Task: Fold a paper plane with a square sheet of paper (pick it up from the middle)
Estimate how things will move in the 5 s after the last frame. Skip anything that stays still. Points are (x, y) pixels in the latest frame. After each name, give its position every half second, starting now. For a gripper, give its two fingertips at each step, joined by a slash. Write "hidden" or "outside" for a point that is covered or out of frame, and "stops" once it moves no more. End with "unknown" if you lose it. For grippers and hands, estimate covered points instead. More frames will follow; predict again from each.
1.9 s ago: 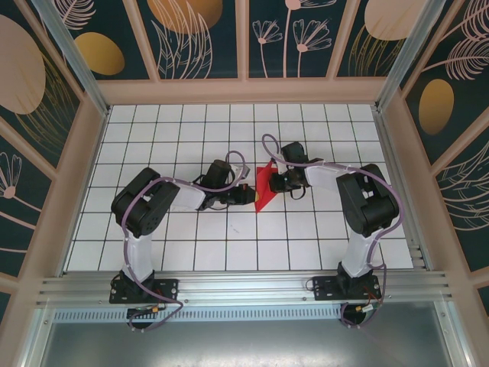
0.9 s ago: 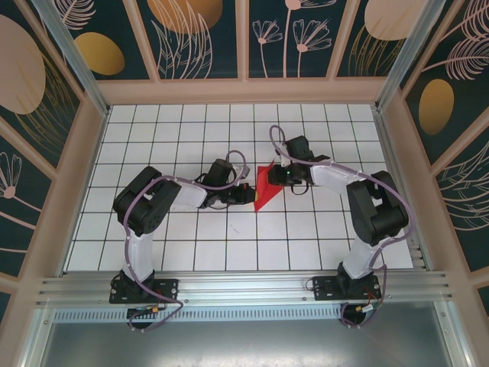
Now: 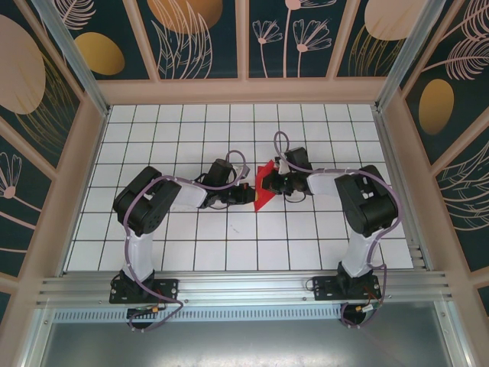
robot's left gripper: (256, 197)/(256, 197) (255, 197)/(257, 196) (250, 189)/(254, 187) (253, 184)/(258, 182) stops
robot's right gripper: (262, 186)/(263, 186) (263, 186)/(264, 186) (263, 186)/(264, 186) (263, 186)/(264, 186) (263, 185)/(264, 186) (263, 185)/(264, 186) (263, 185)/(264, 186) (263, 180)/(266, 181) (255, 193)/(256, 194) (252, 198)/(253, 199) (252, 197)/(254, 198)

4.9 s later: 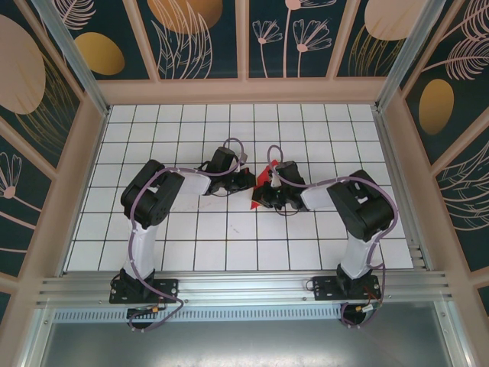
robot's right gripper: (252, 198)/(253, 199) (251, 198)/(252, 199) (248, 203)/(249, 204) (274, 174)/(275, 175) (269, 180)/(270, 181) (271, 180)/(273, 181) (273, 177)/(274, 178) (275, 170)/(277, 171) (278, 175)/(280, 176) (283, 169)/(284, 170) (283, 170)/(284, 171)

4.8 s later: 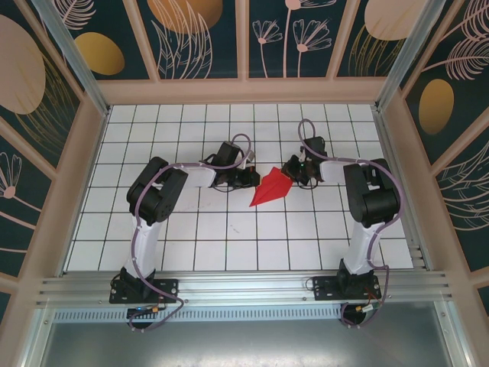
red folded paper: (274, 186) (274, 186) (274, 186) (274, 186) (275, 185) (276, 185) (275, 186) (274, 186) (268, 199) (265, 205) (264, 205)
robot's left gripper: (260, 183)/(260, 183) (260, 183)/(260, 183) (260, 183)/(260, 183) (260, 183)/(260, 183) (257, 181)/(262, 180) (252, 194)/(260, 192) (258, 190)/(262, 189) (262, 193)/(263, 193) (254, 211)/(255, 211) (250, 212)/(255, 210) (254, 207)/(255, 207)
robot's right gripper: (283, 172)/(284, 173) (280, 165)/(282, 167) (282, 171)/(283, 172) (284, 172)/(286, 173) (284, 161)/(289, 164) (286, 170)/(293, 175) (279, 176)/(286, 180) (278, 177)/(284, 182) (281, 185)/(291, 191) (269, 195)/(273, 197) (262, 194)/(265, 196)

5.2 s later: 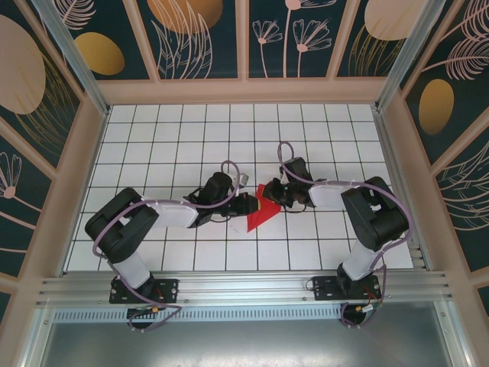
robot's left gripper: (258, 206)/(260, 206) (257, 213)/(258, 212) (257, 215)/(258, 214) (257, 218)/(258, 217) stops
robot's right gripper: (263, 195)/(266, 196) (264, 193)/(270, 196) (278, 192)/(288, 199) (277, 194)/(287, 201) (278, 194)/(286, 200) (272, 193)/(278, 198) (270, 194)/(277, 199) (269, 197)/(275, 201) (269, 194)/(277, 197) (268, 196)/(273, 198) (267, 193)/(269, 193)

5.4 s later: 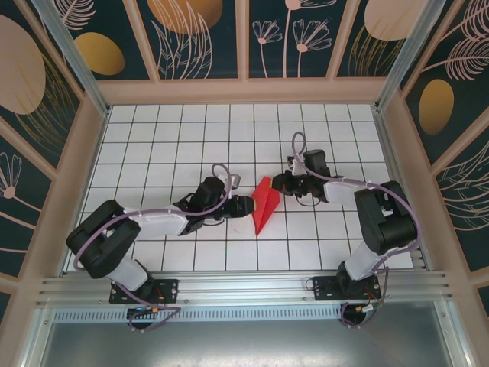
red folded paper: (264, 203) (263, 196) (263, 196) (263, 191) (263, 184) (260, 188) (258, 193) (252, 197) (243, 201) (238, 203) (237, 203)
robot's left gripper: (249, 206)/(256, 205) (249, 214)/(263, 221) (249, 214)/(259, 222) (252, 217)/(253, 217) (252, 206)/(253, 207) (261, 209)/(262, 210) (260, 214)/(261, 214) (250, 224)/(251, 224) (243, 226)/(247, 221) (228, 222)/(235, 217) (227, 213)/(230, 212)
robot's right gripper: (270, 185)/(271, 186) (270, 179)/(271, 179) (271, 178)/(272, 179) (270, 175)/(272, 177) (275, 163)/(284, 169) (284, 154)/(297, 163) (279, 170)/(286, 175) (256, 186)/(260, 188) (244, 189)/(248, 191) (240, 189)/(245, 191) (236, 182)/(239, 183)

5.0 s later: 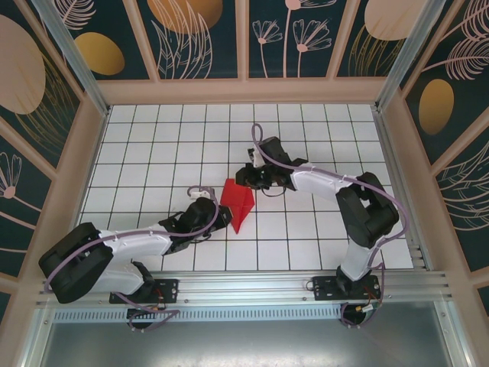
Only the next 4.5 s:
red folded paper: (237, 203) (237, 203) (241, 205) (247, 207) (249, 206) (251, 206) (251, 204) (254, 203) (257, 203) (258, 204)
robot's left gripper: (227, 213)/(230, 212) (218, 211)/(220, 209) (219, 212)/(222, 211) (230, 214)/(239, 211) (238, 215)/(244, 211) (241, 212)/(242, 212) (241, 209)/(241, 209) (244, 209)/(245, 208) stops
robot's right gripper: (236, 182)/(239, 183) (227, 198)/(230, 198) (243, 208)/(246, 209) (250, 213)/(253, 214) (251, 212)/(254, 213) (251, 210)/(255, 211) (252, 201)/(255, 202) (253, 210)/(255, 211) (257, 216)/(259, 217) (252, 213)/(255, 214)

